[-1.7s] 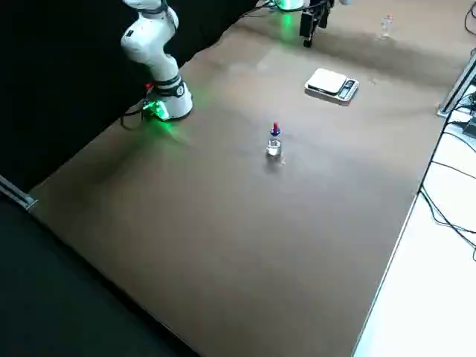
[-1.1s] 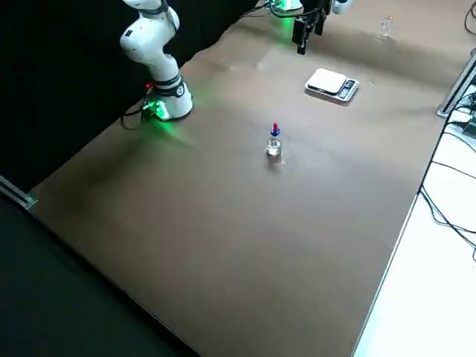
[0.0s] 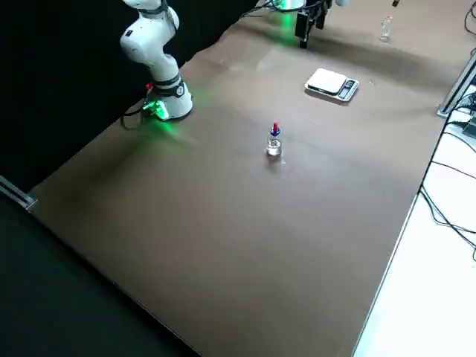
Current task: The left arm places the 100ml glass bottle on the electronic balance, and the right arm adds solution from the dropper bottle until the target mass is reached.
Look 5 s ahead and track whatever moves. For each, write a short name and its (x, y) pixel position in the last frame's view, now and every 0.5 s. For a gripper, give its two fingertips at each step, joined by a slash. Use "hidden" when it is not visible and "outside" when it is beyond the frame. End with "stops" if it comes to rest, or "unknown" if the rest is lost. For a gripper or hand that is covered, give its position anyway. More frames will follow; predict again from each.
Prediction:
robot's left gripper: (395, 3)/outside (397, 9)/(403, 1) (394, 15)/(400, 8) (389, 21)/(396, 14) (385, 23)/(391, 16) (383, 21)/(388, 15) (384, 20)/(388, 15) (385, 21)/(389, 16) (386, 20)/(389, 16) (389, 20)/(392, 16) (392, 19)/(395, 15)
robot's right gripper: (304, 46)/(318, 28) (298, 62)/(314, 45) (285, 97)/(301, 81) (282, 119)/(293, 107) (280, 122)/(290, 112) (277, 124)/(285, 115) (275, 128)/(282, 121) (276, 127)/(281, 122) (276, 128)/(281, 123) stops

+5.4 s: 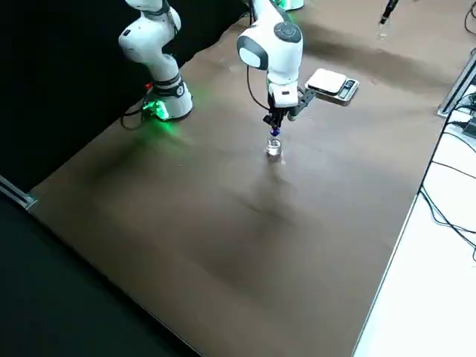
clear glass bottle: (383, 29) (369, 39) (354, 49) (340, 59) (335, 67) (332, 70) stops
robot's left gripper: (383, 20)/(386, 16) (367, 21)/(369, 16) (350, 35)/(353, 30) (339, 50)/(341, 45) (332, 57)/(335, 53) (332, 60)/(334, 56) (335, 59)/(338, 52) (367, 33)/(367, 26) outside outside outside

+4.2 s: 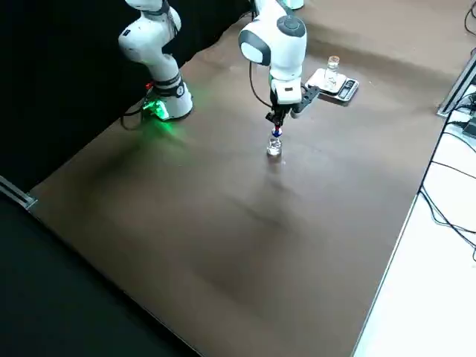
glass dropper with red bulb: (277, 134) (278, 130) (278, 127) (279, 123) (279, 118) (280, 114) (282, 111) (284, 107) (290, 99) (297, 89) (307, 75)
robot's right gripper: (278, 125)/(279, 124) (278, 124)/(279, 122) (281, 119)/(282, 118) (281, 113)/(282, 112) (281, 107)/(282, 106) (282, 105)/(283, 104) (284, 102)/(286, 100) (286, 98)/(287, 97) (290, 90)/(291, 89) (299, 80)/(300, 79) (309, 65)/(310, 63)

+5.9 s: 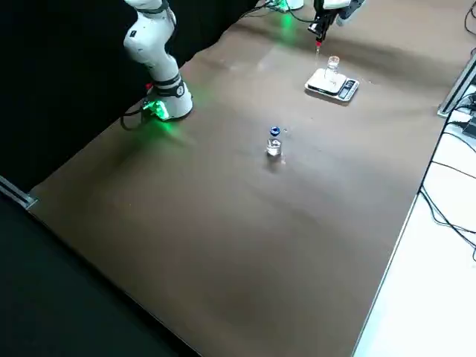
glass dropper with red bulb: (318, 51) (326, 40) (334, 32) (335, 35) (337, 39) (338, 43) (338, 46) (336, 48) stops
robot's right gripper: (319, 40)/(320, 38) (326, 29)/(327, 27) (333, 21)/(335, 20) (337, 20)/(338, 18) (336, 24)/(337, 23) (337, 34)/(339, 33) (337, 38)/(338, 36) (336, 39)/(337, 38) stops

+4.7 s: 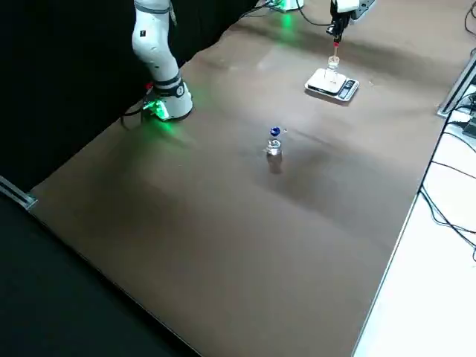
glass dropper with red bulb: (335, 50) (336, 50) (334, 52) (331, 54) (328, 57) (310, 73) (291, 92) (275, 107) (277, 110) (278, 113) (279, 115)
robot's right gripper: (336, 41)/(336, 40) (336, 41)/(337, 40) (339, 35)/(340, 34) (341, 25)/(342, 25) (331, 43)/(332, 43) (309, 71)/(310, 71) (291, 92)/(292, 92) (276, 97)/(277, 97) (278, 98)/(279, 98) (279, 102)/(280, 101) (280, 106)/(281, 105)

